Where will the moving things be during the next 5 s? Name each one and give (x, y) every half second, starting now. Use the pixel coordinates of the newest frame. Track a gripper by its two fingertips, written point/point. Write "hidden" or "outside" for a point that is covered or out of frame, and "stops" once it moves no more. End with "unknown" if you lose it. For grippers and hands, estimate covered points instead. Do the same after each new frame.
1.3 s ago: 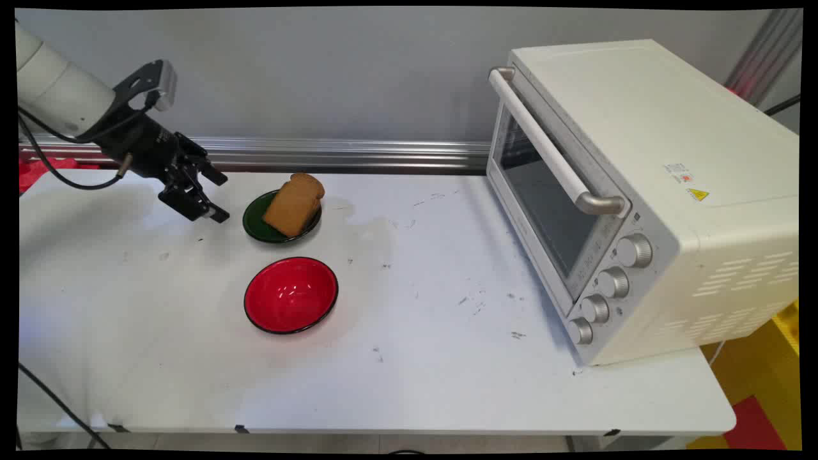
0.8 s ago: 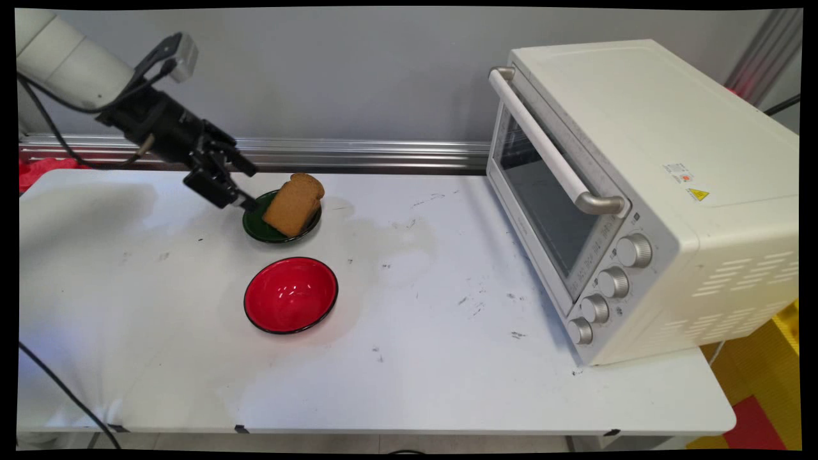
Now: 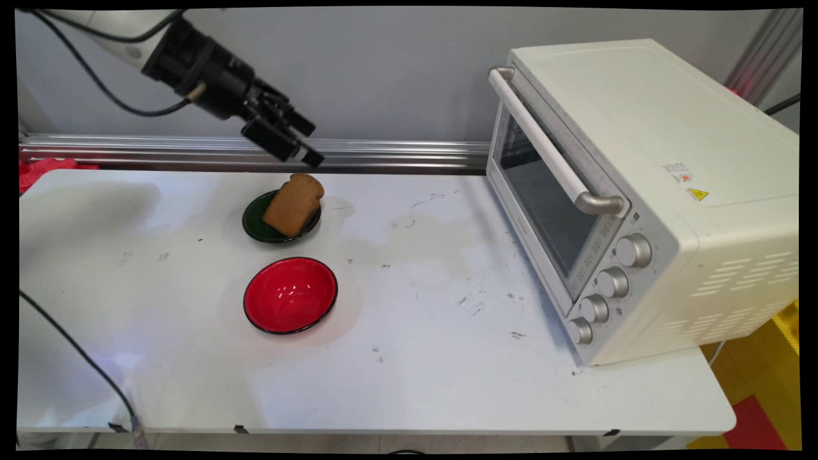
toaster oven glass door: (547, 187) (547, 187) (547, 187) (547, 187) (547, 187) (547, 187) (547, 187) (547, 187) (534, 190) (518, 195) (502, 200)
black robot gripper: (320, 162)/(312, 130) (357, 142)/(347, 110) (446, 126)/(428, 96) (530, 94)/(512, 75) (552, 88)/(537, 70) (553, 97)/(540, 76) (551, 112)/(540, 90) (553, 125)/(541, 104) (530, 138)/(521, 119) (502, 151)/(494, 134) (473, 164)/(468, 149)

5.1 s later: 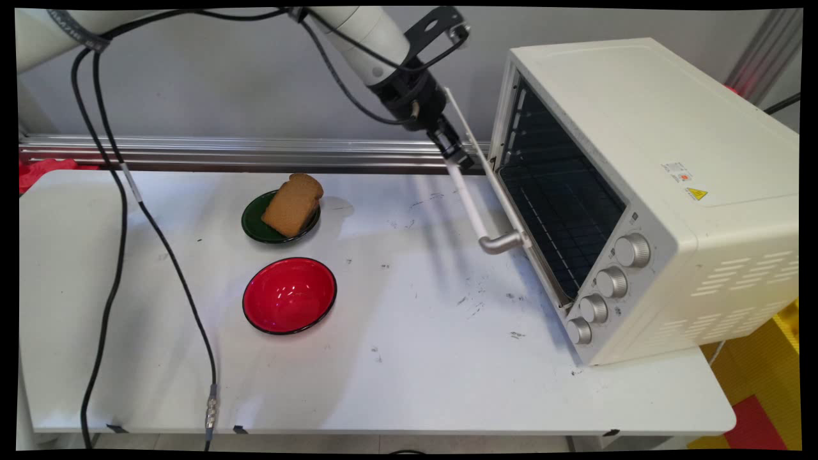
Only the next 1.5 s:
toaster oven glass door: (500, 201) (487, 208) (477, 216) (470, 221)
black robot gripper: (469, 166)/(464, 151) (454, 186)/(449, 170) (437, 204)/(432, 187) (426, 215)/(421, 198)

